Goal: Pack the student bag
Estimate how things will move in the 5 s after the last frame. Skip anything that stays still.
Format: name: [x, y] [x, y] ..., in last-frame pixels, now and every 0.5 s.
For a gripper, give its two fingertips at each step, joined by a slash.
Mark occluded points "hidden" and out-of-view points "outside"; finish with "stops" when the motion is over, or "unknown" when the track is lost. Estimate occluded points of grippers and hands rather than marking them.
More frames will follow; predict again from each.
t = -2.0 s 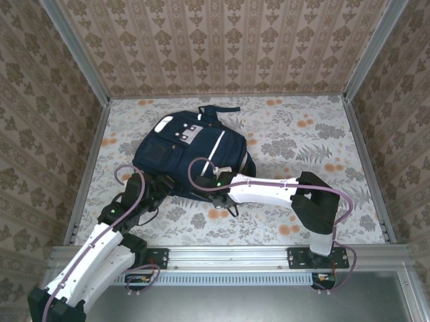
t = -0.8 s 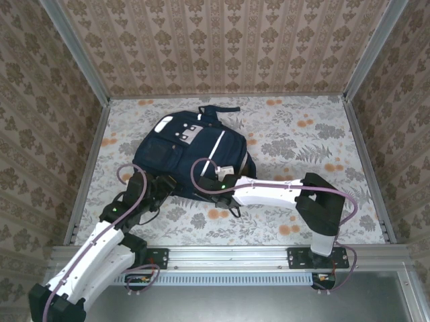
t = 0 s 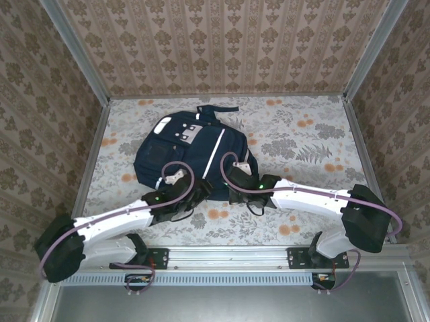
robot's left gripper: [197, 196]/[208, 187] [212, 192]/[220, 184] [216, 192]/[222, 185] [213, 198]/[220, 188] [218, 196]/[224, 186] [208, 192]/[208, 192] [190, 196]/[195, 188] [193, 197]/[199, 190] [192, 207]/[199, 197] [177, 201]/[183, 189] [185, 194]/[185, 193]
robot's right gripper: [237, 191]/[237, 191] [235, 191]/[235, 191] [234, 191]/[234, 191] [234, 190]/[234, 190] [235, 190]/[235, 190] [238, 187]/[239, 187] [244, 161]/[258, 162] [237, 168]/[238, 168] [224, 182]/[225, 182] [224, 182]/[224, 182] [224, 182]/[229, 183]

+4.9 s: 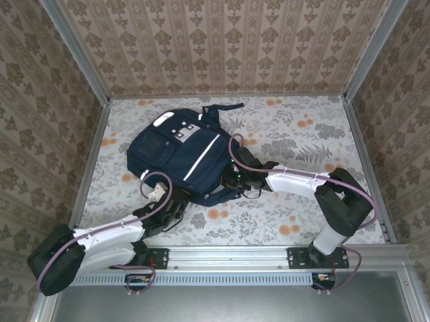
navy blue backpack: [186, 154] [186, 156] [187, 156] [187, 156] [187, 156] [186, 156] [185, 156] [180, 158] [179, 160] stops
robot's left gripper: [186, 194]/[186, 194] [185, 194]/[185, 193] [187, 191]/[188, 191] [187, 191]/[188, 191] [187, 191]/[187, 191] [187, 191]/[187, 191] [182, 189]/[182, 189] [168, 192]/[168, 192] [157, 195]/[157, 195] [145, 189]/[145, 188] [156, 190]/[162, 180]
robot's right gripper: [223, 182]/[226, 183] [225, 186]/[234, 185] [212, 199]/[216, 198] [206, 201]/[210, 200] [205, 198]/[213, 197] [210, 196]/[212, 195] [216, 191]/[217, 190] [231, 184]/[232, 184] [237, 178]/[239, 178] [226, 185]/[226, 185] [220, 189]/[220, 189]

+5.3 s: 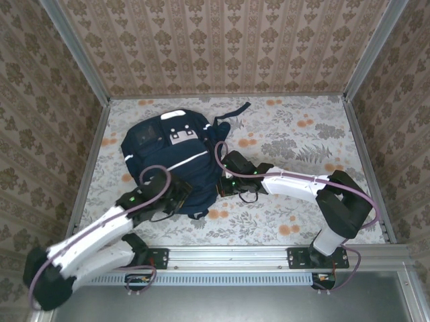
navy blue backpack: [175, 160] [175, 160] [175, 160] [175, 160] [175, 161] [171, 164] [169, 166] [173, 163] [187, 155] [194, 154] [194, 154]
robot's left gripper: [182, 199]/[188, 190] [201, 191]/[206, 181] [201, 194]/[205, 184] [202, 201]/[206, 190] [201, 194]/[201, 194] [180, 198]/[180, 198] [166, 203]/[166, 203] [173, 199]/[173, 199] [183, 196]/[191, 181] [142, 171]/[161, 152] [104, 172]/[127, 162]
robot's right gripper: [220, 189]/[220, 189] [218, 189]/[218, 189] [217, 188]/[217, 188] [217, 188]/[217, 188] [217, 188]/[217, 188] [217, 179]/[217, 179] [216, 165]/[216, 165] [221, 160]/[221, 160] [239, 145]/[247, 144] [244, 134]/[267, 133] [288, 146]/[314, 147]

